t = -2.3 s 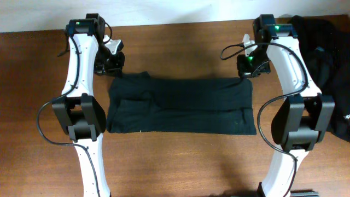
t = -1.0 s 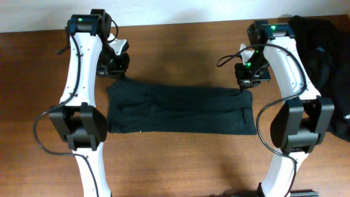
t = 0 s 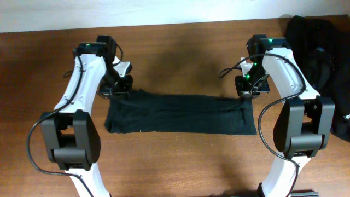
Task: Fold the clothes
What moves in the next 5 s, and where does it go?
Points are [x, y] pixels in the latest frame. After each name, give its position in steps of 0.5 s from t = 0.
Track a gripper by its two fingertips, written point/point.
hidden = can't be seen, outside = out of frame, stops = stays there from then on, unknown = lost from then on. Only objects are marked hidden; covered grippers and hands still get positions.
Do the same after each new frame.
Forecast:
robot's left gripper: [126, 98]/[126, 98] [121, 99]/[121, 99] [123, 107]/[123, 107] [118, 107]/[124, 107] [119, 95]/[125, 94] [121, 99]/[126, 98] [118, 113]/[124, 113] [113, 113]/[119, 112] [107, 84]/[115, 83] [119, 96]/[127, 95] [119, 97]/[128, 96]
robot's right gripper: [243, 100]/[243, 100] [251, 104]/[251, 104] [247, 105]/[255, 105] [240, 111]/[257, 111] [235, 101]/[248, 102] [231, 100]/[238, 100] [230, 107]/[237, 108] stops

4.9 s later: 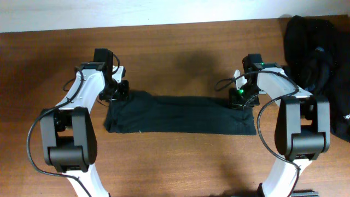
robot's left gripper: [119, 97]/[128, 96] [117, 98]/[125, 98] [118, 99]/[126, 98] [119, 98]/[121, 97] [119, 95]/[120, 95] [119, 110]/[120, 110] [119, 118]/[119, 117] [117, 126]/[117, 126] [111, 132]/[121, 131] [112, 111]/[125, 108] [148, 96]/[156, 96]

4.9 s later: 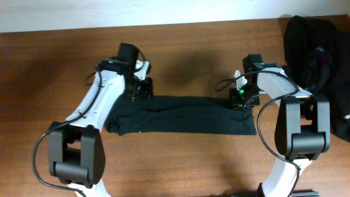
robot's left gripper: [146, 95]/[153, 95] [154, 100]/[160, 100] [159, 112]/[166, 113] [159, 125]/[161, 126] [164, 119]/[164, 119] [156, 110]/[156, 110] [150, 128]/[150, 128] [150, 113]/[155, 113] [138, 131]/[152, 133] [140, 133]/[155, 137] [142, 127]/[155, 137]

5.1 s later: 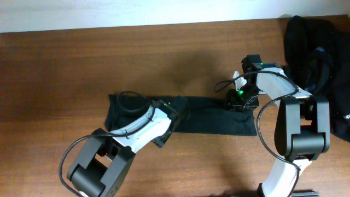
robot's left gripper: [141, 128]/[153, 138] [139, 129]/[149, 138] [142, 132]/[144, 135] [146, 120]/[153, 127] [147, 119]/[154, 126] [143, 124]/[150, 131] [144, 126]/[151, 132] [145, 128]/[145, 128] [146, 113]/[146, 113] [141, 96]/[155, 114] [140, 111]/[160, 126]

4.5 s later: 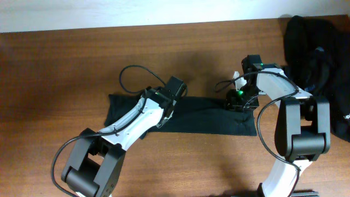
robot's left gripper: [141, 96]/[155, 114] [140, 111]/[160, 126] [142, 121]/[163, 131] [135, 124]/[153, 128] [140, 126]/[146, 127] [141, 117]/[142, 118] [136, 105]/[136, 105] [129, 111]/[137, 115] [127, 104]/[138, 110] [112, 97]/[128, 100] [138, 95]/[139, 94]
robot's right gripper: [227, 109]/[239, 110] [227, 109]/[239, 110] [227, 109]/[239, 110] [227, 109]/[239, 110] [227, 109]/[239, 110] [228, 107]/[241, 108] [230, 101]/[243, 101] stops

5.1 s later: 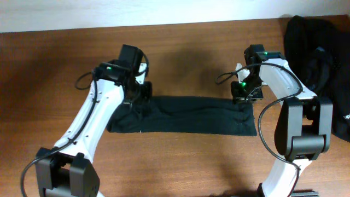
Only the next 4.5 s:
robot's left gripper: [143, 100]/[143, 100] [150, 115]/[150, 115] [149, 115]/[149, 115] [138, 112]/[138, 112] [132, 111]/[132, 111] [120, 113]/[122, 113] [117, 93]/[118, 93] [139, 101]/[140, 101] [140, 104]/[141, 104] [137, 105]/[139, 105]
robot's right gripper: [234, 103]/[238, 103] [234, 105]/[234, 105] [227, 107]/[227, 107] [227, 111]/[227, 111] [227, 111]/[227, 111] [229, 113]/[230, 113] [229, 113]/[230, 113] [229, 113]/[230, 113] [235, 113]/[237, 113] [254, 108]/[257, 109]

